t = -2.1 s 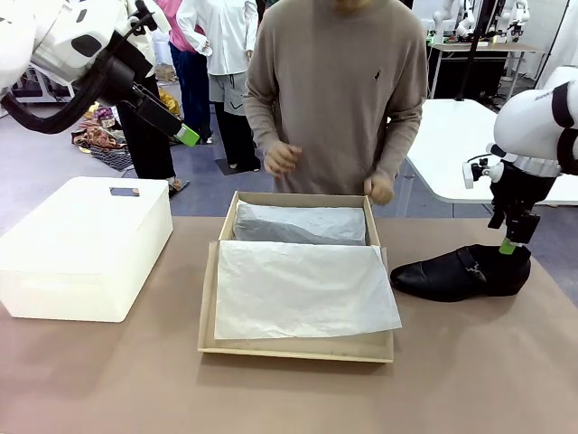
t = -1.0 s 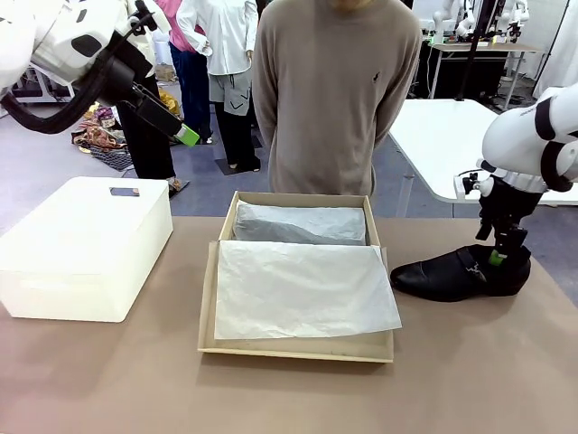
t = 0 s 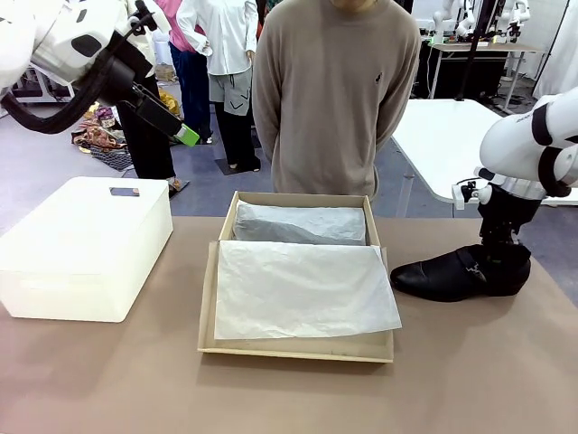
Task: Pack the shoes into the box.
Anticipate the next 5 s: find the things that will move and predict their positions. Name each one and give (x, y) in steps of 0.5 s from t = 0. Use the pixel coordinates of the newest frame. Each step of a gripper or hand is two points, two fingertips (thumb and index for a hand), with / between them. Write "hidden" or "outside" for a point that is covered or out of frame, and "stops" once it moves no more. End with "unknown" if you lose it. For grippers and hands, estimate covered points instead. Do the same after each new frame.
black leather shoe: (461, 274) (469, 255) (477, 237) (485, 218) (483, 215) (478, 216) (450, 188) (440, 187) (431, 187) (422, 186) (396, 173)
robot's right gripper: (483, 262)/(487, 271) (487, 267)/(487, 268) (500, 240)/(500, 241) (514, 217)/(514, 217) (512, 214)/(512, 214) (508, 215)/(507, 216) (476, 191)/(475, 191) (455, 191)/(453, 191) (443, 191)/(441, 190) (444, 191)/(442, 191) (417, 178)/(415, 177)

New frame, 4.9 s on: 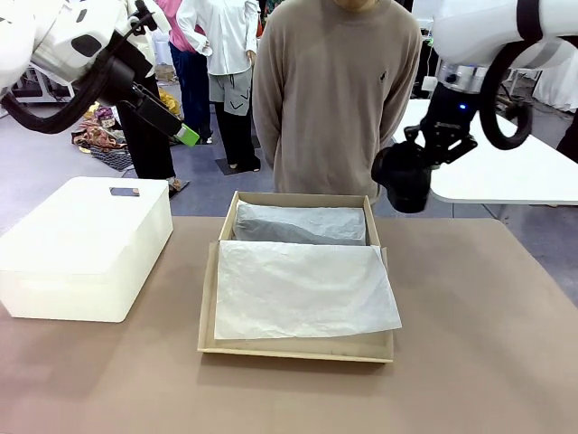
black leather shoe: (403, 175) (370, 169) (347, 175) (345, 177) (339, 179) (328, 182) (313, 184) (312, 189) (306, 197) (302, 204) (302, 211)
robot's right gripper: (426, 181)/(424, 181) (387, 175)/(385, 175) (363, 181)/(362, 180) (364, 183)/(362, 182) (355, 186)/(354, 185) (326, 190)/(325, 189) (303, 192)/(302, 191) (305, 195)/(304, 194) (288, 206)/(288, 205) (284, 210)/(283, 209) (280, 219)/(280, 218)

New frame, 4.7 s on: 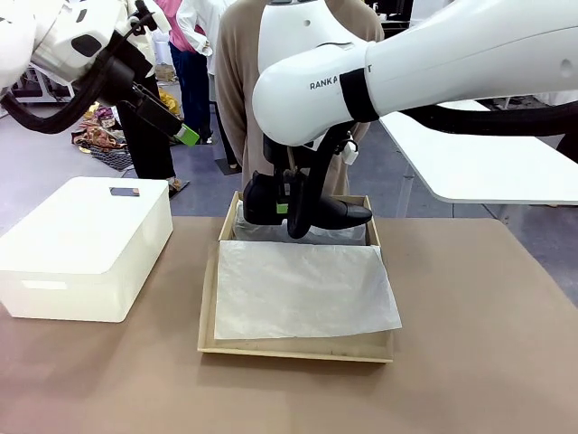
black leather shoe: (303, 206) (302, 214) (301, 220) (296, 227) (290, 228) (291, 241) stops
robot's right gripper: (282, 213)/(282, 211) (280, 223)/(280, 222) (281, 227)/(281, 226) (274, 234)/(274, 232) (267, 236)/(267, 234) (261, 234)/(262, 219) (262, 230)/(263, 203) (262, 230)/(263, 203) (265, 226)/(262, 199) (330, 204)/(298, 185) (385, 188)/(334, 183)

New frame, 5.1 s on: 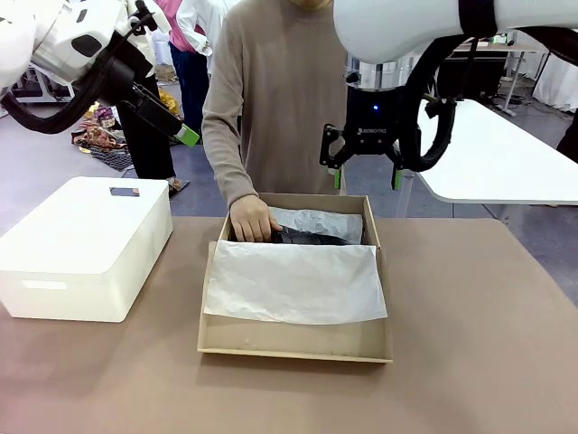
black leather shoe: (291, 241) (296, 233) (300, 225) (299, 238) (300, 239) (301, 239) hidden hidden hidden hidden hidden
white tissue paper sheet: (296, 282) (296, 282) (296, 282) (296, 281) (298, 274) (299, 266) (299, 251) (298, 234) (298, 227) stops
hand on the left: (281, 229)/(268, 241) (286, 220)/(275, 227) (293, 212)/(283, 220) (296, 244)/(287, 252) (295, 251)/(288, 265) (294, 257)/(289, 278) (290, 239)/(282, 256) (285, 213)/(274, 226) outside outside outside
robot's right gripper: (391, 189)/(339, 186) (394, 193)/(341, 191) (397, 190)/(344, 189) (438, 174)/(396, 184) (441, 177)/(427, 193) (437, 186)/(430, 200) (440, 188)/(436, 203) (449, 190)/(461, 207) (442, 193)/(448, 199) (450, 195)/(450, 195) (450, 196)/(450, 196)

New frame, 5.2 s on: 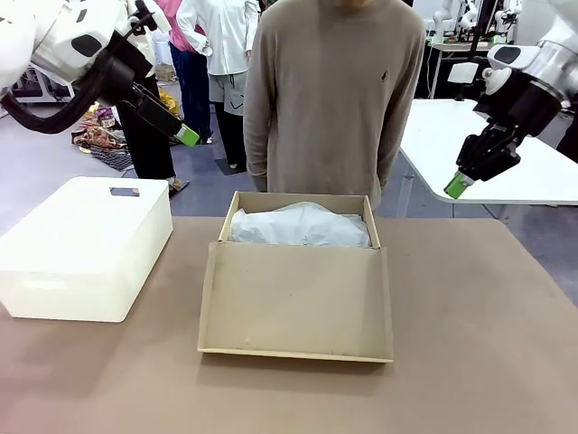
robot's right gripper: (449, 196)/(450, 196) (447, 217)/(447, 218) (437, 231)/(438, 231) (435, 238)/(435, 238) (435, 237)/(435, 237) (423, 253)/(423, 253) (406, 273)/(406, 273) (391, 283)/(391, 283) (385, 294)/(385, 295) (382, 297)/(382, 298) (377, 306)/(377, 306)

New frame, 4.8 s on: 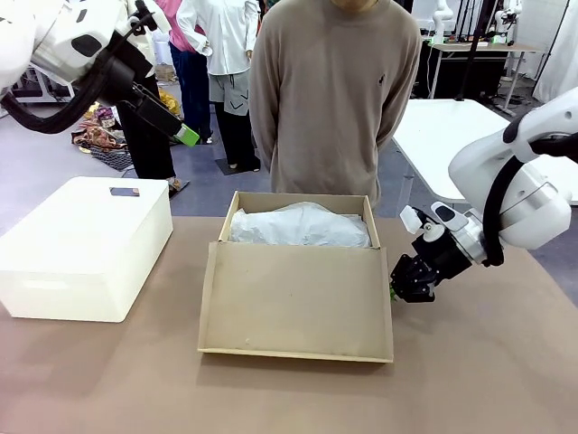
cardboard shoebox with hinged lid: (298, 277) (298, 276) (297, 272) (296, 259) (297, 238) (300, 215) (300, 214) (299, 240) stops
robot's right gripper: (379, 303)/(379, 303) (373, 303)/(373, 303) (372, 301)/(372, 301) (369, 286)/(370, 286) (369, 262)/(369, 262) (371, 237)/(371, 237) (376, 220)/(376, 220) (376, 213)/(376, 213) (377, 213)/(377, 213) (377, 210)/(377, 210) (385, 183)/(385, 183)

